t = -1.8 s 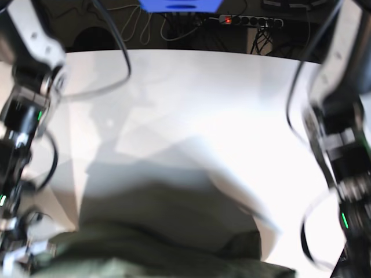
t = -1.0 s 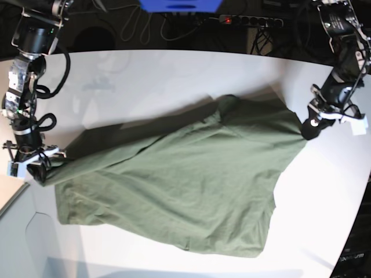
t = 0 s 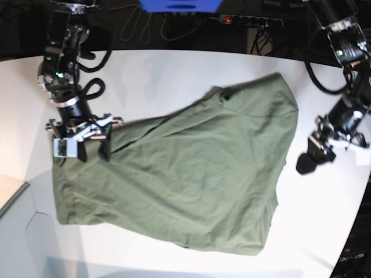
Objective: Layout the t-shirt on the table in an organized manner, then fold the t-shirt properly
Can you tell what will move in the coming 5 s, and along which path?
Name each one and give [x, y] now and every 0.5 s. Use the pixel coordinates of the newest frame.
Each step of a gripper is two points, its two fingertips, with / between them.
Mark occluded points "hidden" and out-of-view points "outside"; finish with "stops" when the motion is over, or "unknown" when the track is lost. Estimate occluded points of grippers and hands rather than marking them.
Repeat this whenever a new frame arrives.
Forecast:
green t-shirt: [190, 173] [190, 173] [190, 173] [182, 175] [167, 168] [142, 146] [142, 146] [147, 149] [170, 148] [172, 139] [173, 134]
robot's left gripper: [312, 153]/[301, 167] [316, 181]/[306, 198] [267, 212]/[245, 220] [253, 179]/[230, 183] [246, 138]/[223, 138] [215, 160]/[186, 152] [197, 185]/[171, 181] [224, 176]/[200, 169] [265, 126]/[243, 125] [259, 177]/[233, 175] [212, 188]/[187, 183]
robot's right gripper: [106, 159]/[86, 159] [192, 137]/[172, 141] [232, 111]/[215, 118] [204, 117]/[187, 123] [147, 128]/[131, 131] [83, 142]/[67, 140] [122, 135]/[104, 135] [159, 112]/[142, 115] [138, 130]/[121, 133] [106, 164]/[88, 166] [170, 113]/[152, 117]

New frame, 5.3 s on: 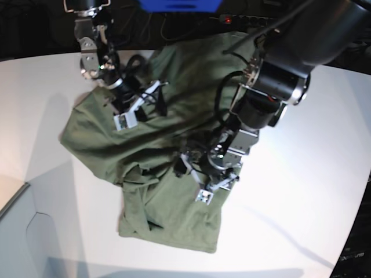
green t-shirt: [173, 134] [182, 149] [175, 147] [174, 148] [174, 148] [174, 148] [174, 148] [174, 147] [182, 146] [180, 145] [177, 186]
robot's left gripper: [210, 180]/[186, 171] [277, 150]/[253, 148] [287, 141]/[262, 141] [334, 119]/[317, 131] [315, 143]/[296, 152] [296, 151]/[295, 151] [296, 146]/[295, 147] [299, 139]/[299, 139] [326, 143]/[326, 143] [328, 129]/[328, 129] [312, 229]/[312, 230]
robot's right gripper: [161, 112]/[144, 116] [126, 144]/[110, 148] [103, 174]/[86, 175] [116, 139]/[98, 140] [122, 101]/[103, 103] [136, 79]/[116, 83] [138, 63]/[117, 67] [131, 74]/[130, 74] [79, 120]/[77, 120] [85, 121]/[83, 121] [70, 231]/[69, 231]

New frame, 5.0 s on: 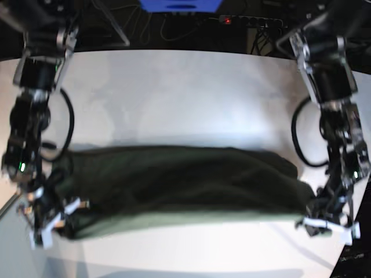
green t-shirt: [177, 186] [178, 205] [179, 217] [184, 193] [190, 169] [195, 151] [196, 145] [196, 141] [195, 143] [192, 147] [189, 152]
robot's left gripper: [312, 229]/[312, 230] outside [323, 259]/[322, 260] [317, 146]/[316, 147] [326, 125]/[325, 126] [319, 95]/[318, 96] [342, 74]/[332, 85] [322, 113]/[313, 126] [307, 127]/[307, 127] [298, 160]/[298, 160] [299, 158]/[299, 158]
robot's right gripper: [70, 231]/[69, 231] outside [47, 263]/[45, 263] [72, 142]/[71, 142] [87, 111]/[85, 111] [89, 100]/[88, 100] [62, 110]/[47, 116] [88, 145]/[80, 148] [112, 137]/[112, 137] [113, 157]/[113, 157] [81, 184]/[80, 184]

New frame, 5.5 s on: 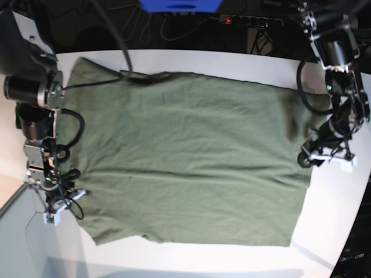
green t-shirt: [185, 158] [185, 158] [185, 158] [185, 158] [185, 158] [185, 158] [187, 163] [191, 171] stops
robot's left gripper: [314, 153]/[304, 163] [337, 120]/[326, 134] [334, 98]/[321, 109] [316, 103]/[312, 106] [315, 104]/[315, 104] [315, 102]/[314, 102] [315, 100]/[315, 100] [315, 98]/[314, 98] stops
robot's right gripper: [69, 205]/[69, 205] [58, 174]/[58, 174] [58, 158]/[53, 158] [77, 119]/[71, 119] [99, 72]/[80, 75] [91, 69]/[85, 69] [68, 123]/[68, 123] [83, 150]/[70, 152] [96, 125]/[79, 128] [104, 116]/[88, 118] [77, 113]/[76, 114]

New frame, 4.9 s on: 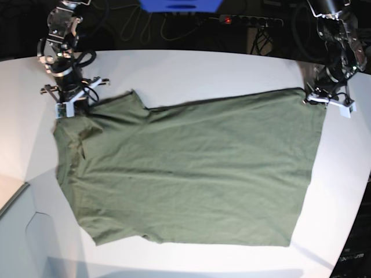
green t-shirt: [190, 170] [187, 164] [185, 159] [184, 154] [184, 157] [183, 173] [182, 179] [182, 181] stops
robot's left gripper: [312, 100]/[312, 100] [311, 98]/[311, 99] [313, 94]/[312, 94] [314, 99]/[313, 100] [316, 112]/[316, 112] [322, 157]/[321, 158] [317, 161]/[316, 162] [316, 156]/[315, 157] [317, 170]/[317, 171] [310, 172]/[309, 173] [323, 181]/[313, 192]
robot's right gripper: [85, 114]/[85, 114] [86, 78]/[85, 78] [96, 54]/[95, 55] [74, 63]/[73, 63] [72, 114]/[72, 114] [71, 173]/[70, 173] [86, 204]/[85, 204] [100, 219]/[99, 219] [104, 224]/[103, 224] [102, 220]/[97, 221] [101, 189]/[82, 192]

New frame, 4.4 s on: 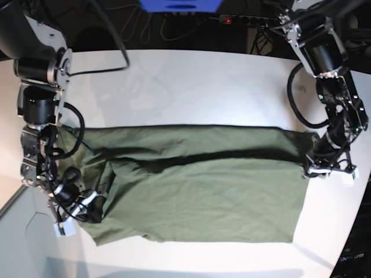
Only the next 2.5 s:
robot's left gripper: [310, 174]/[310, 174] [321, 187]/[311, 198] [322, 142]/[313, 153] [312, 145]/[301, 154] [305, 147]/[304, 147] [307, 146]/[306, 147]
robot's right gripper: [99, 220]/[99, 220] [103, 200]/[84, 203] [98, 153]/[79, 159] [77, 143]/[58, 146] [74, 142]/[56, 143] [64, 149]/[63, 149]

